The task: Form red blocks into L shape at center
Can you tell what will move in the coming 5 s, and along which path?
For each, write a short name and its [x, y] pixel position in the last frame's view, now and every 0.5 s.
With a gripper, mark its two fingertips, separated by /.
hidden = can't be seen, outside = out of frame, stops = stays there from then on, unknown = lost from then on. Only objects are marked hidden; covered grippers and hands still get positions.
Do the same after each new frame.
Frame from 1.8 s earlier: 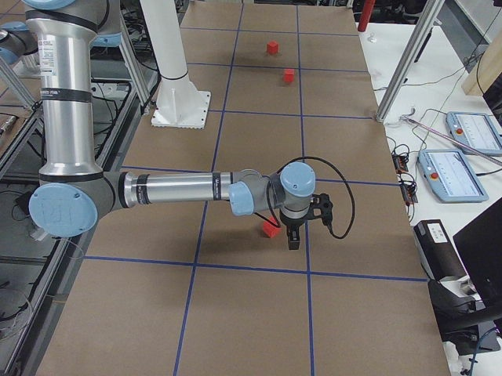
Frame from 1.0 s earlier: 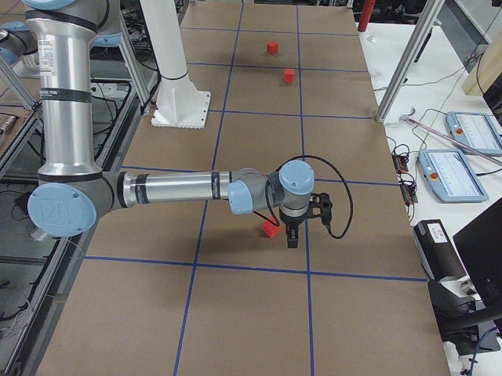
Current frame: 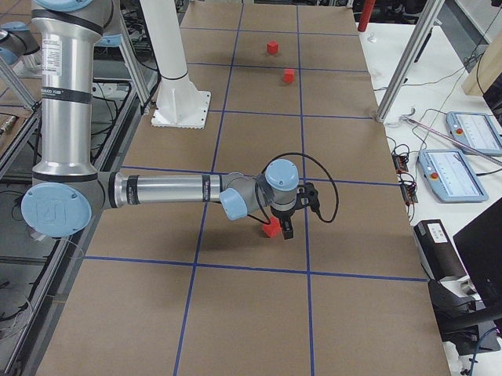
red cube: [271, 228] [271, 228] [271, 229] [271, 229] [271, 228] [271, 208] [271, 170] [271, 132] [270, 110] [267, 110] [265, 110]
robot's right gripper: [280, 210]/[286, 234] [266, 220]/[277, 241] [260, 218]/[273, 237] [263, 221]/[275, 239] [269, 217]/[281, 233] [276, 203]/[282, 213] [280, 158]/[282, 169] [279, 118]/[278, 126] [276, 103]/[273, 111] [272, 103]/[270, 111] [270, 104]/[268, 111]

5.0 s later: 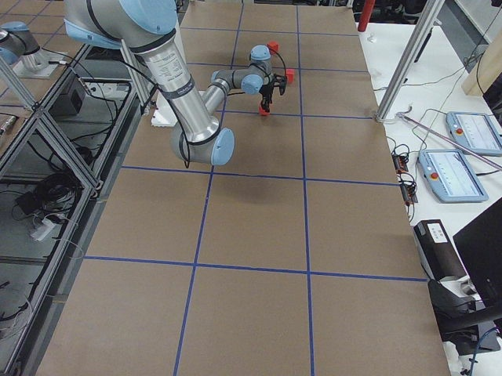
robot's left gripper: outside outside outside/[281, 5] [286, 22]/[286, 26] [282, 46]/[281, 53] [285, 59]/[284, 67] [286, 67]/[285, 75] [287, 72]/[286, 79] [291, 76]/[290, 82] [293, 88]/[294, 94] [289, 100]/[288, 107]
robot's right gripper: [270, 104]/[267, 111] [269, 103]/[267, 113] [270, 93]/[266, 107] [280, 97]/[276, 113] [284, 115]/[280, 132] [286, 126]/[282, 142] [286, 129]/[283, 145] [286, 131]/[283, 147] [287, 131]/[283, 147] [293, 135]/[291, 153] [296, 144]/[295, 162]

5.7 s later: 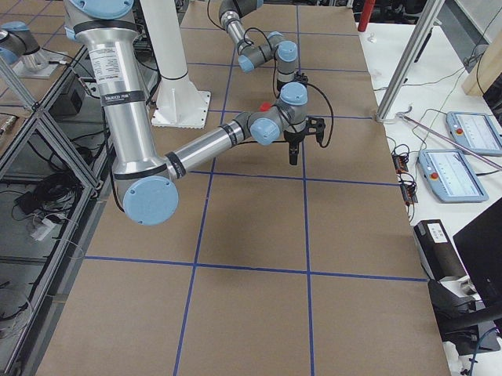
robot's left gripper: [283, 105]/[282, 112] [281, 105]/[280, 112] [280, 104]/[279, 111] [277, 104]/[276, 110] [276, 103]/[275, 110] [274, 102]/[274, 108] [272, 102]/[271, 108] [270, 103]/[269, 109] stops

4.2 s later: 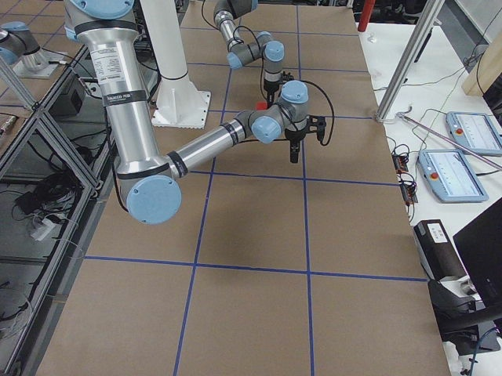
robot's left gripper: [269, 104]/[269, 110] [269, 104]/[268, 111] [268, 104]/[267, 111] [268, 105]/[267, 111] [268, 105]/[267, 111] [267, 105]/[266, 112] [266, 105]/[266, 112] [267, 102]/[265, 113] [270, 95]/[269, 107] [269, 73]/[267, 83] [273, 47]/[270, 55]

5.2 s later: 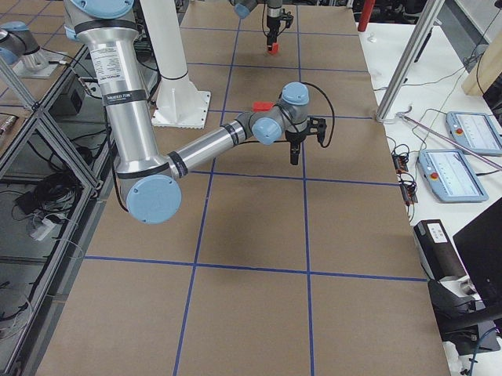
robot's left gripper: [274, 41]/[270, 48] [274, 34]/[267, 41] [274, 36]/[265, 42] [275, 37]/[266, 43] [276, 39]/[267, 44] [277, 40]/[268, 46] [278, 41]/[268, 47] [278, 42]/[269, 48] [277, 44]/[272, 47] [284, 37]/[280, 41] [279, 38]/[280, 43]

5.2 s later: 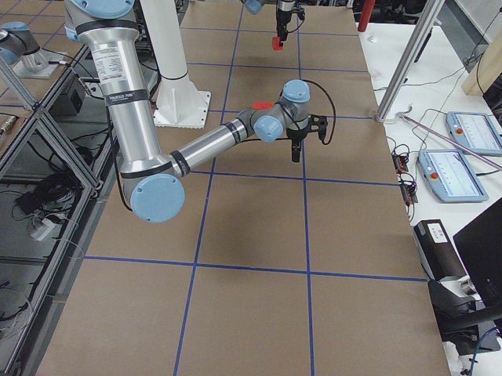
red cube: [277, 44] [271, 70] [273, 84] [273, 91] [272, 94] [271, 97] stops
robot's left gripper: [276, 46]/[279, 51] [268, 68]/[276, 73] [269, 83]/[278, 85] [267, 88]/[276, 90] [267, 92]/[277, 93] [265, 95]/[274, 96] [264, 96]/[273, 97] stops

